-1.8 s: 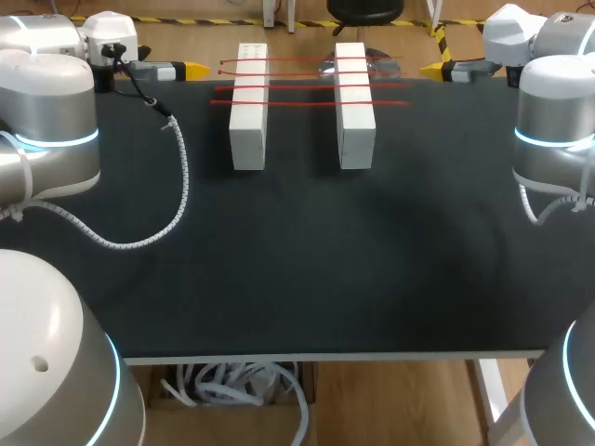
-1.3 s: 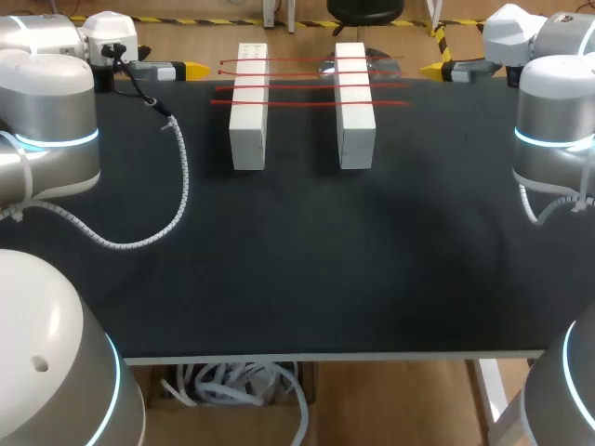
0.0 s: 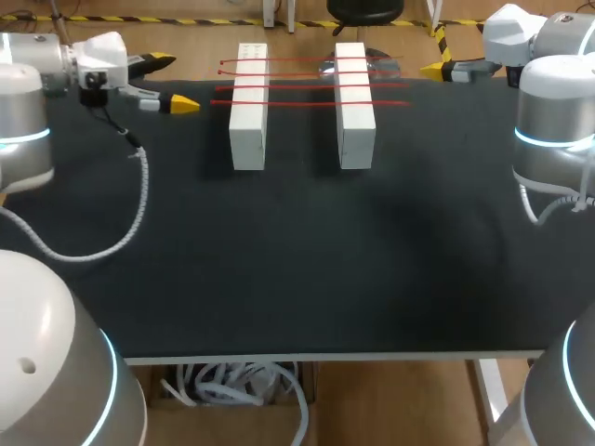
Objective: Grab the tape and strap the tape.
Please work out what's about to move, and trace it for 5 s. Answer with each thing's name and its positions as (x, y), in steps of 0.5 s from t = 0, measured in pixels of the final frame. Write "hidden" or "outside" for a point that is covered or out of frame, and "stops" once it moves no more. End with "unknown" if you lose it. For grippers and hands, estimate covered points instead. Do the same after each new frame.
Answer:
robot's left gripper: (186, 79) (192, 80) (198, 101) (207, 100) (209, 99) (210, 99) (213, 98) stops

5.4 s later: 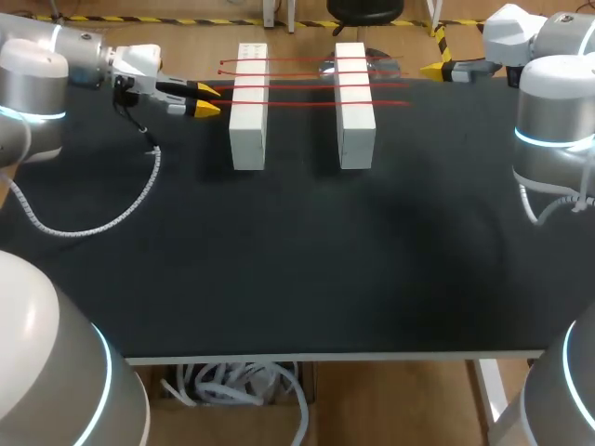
red zip tie: (311, 103) (311, 103) (311, 103) (311, 103) (313, 93) (314, 82) (317, 66) (324, 28) (328, 3) (340, 1) (340, 1)
robot's left gripper: (214, 101) (213, 102) (212, 101) (213, 101) (214, 98) (215, 68) (225, 36) (232, 11) outside outside outside

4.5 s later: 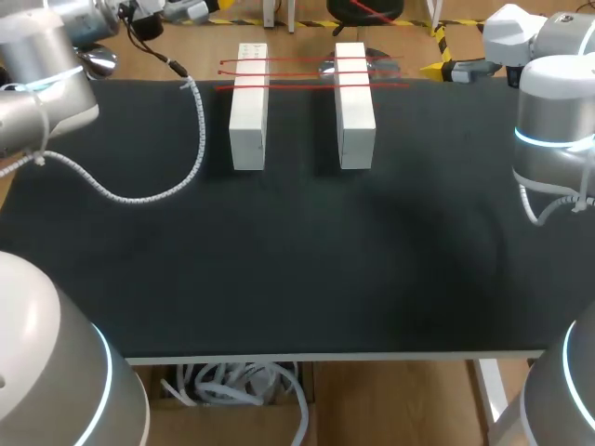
robot's right gripper: (451, 48) (451, 48) (451, 48) (458, 46) (470, 43) (458, 26) (455, 21) (444, 20) (448, 19) (447, 7) (435, 9)

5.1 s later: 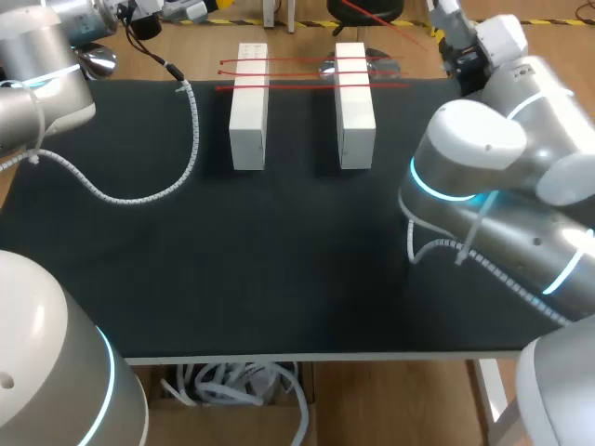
robot's right gripper: (436, 12) (435, 11) (426, 11) (414, 13) (405, 12) (405, 13) (406, 14) (407, 14) (413, 17) stops

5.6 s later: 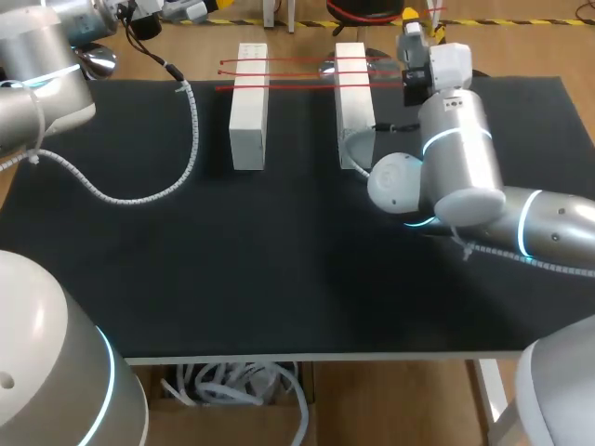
red zip tie: (333, 7) (333, 8) (331, 9) (328, 6) (326, 4) (324, 12) (322, 18) (320, 24) (321, 31) stops

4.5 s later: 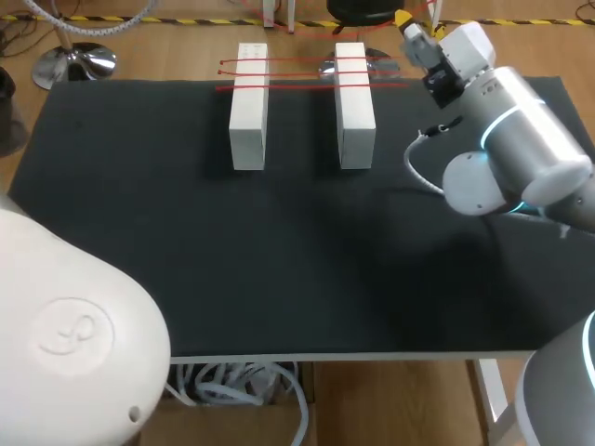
red zip tie: (321, 30) (321, 31) (325, 32) (325, 33) (324, 27) (324, 25) (325, 33) (324, 44) (310, 50) hidden hidden
robot's right gripper: (402, 19) (399, 24) (398, 21) (398, 16) outside outside outside (390, 16) (378, 12) (377, 4) (370, 1)

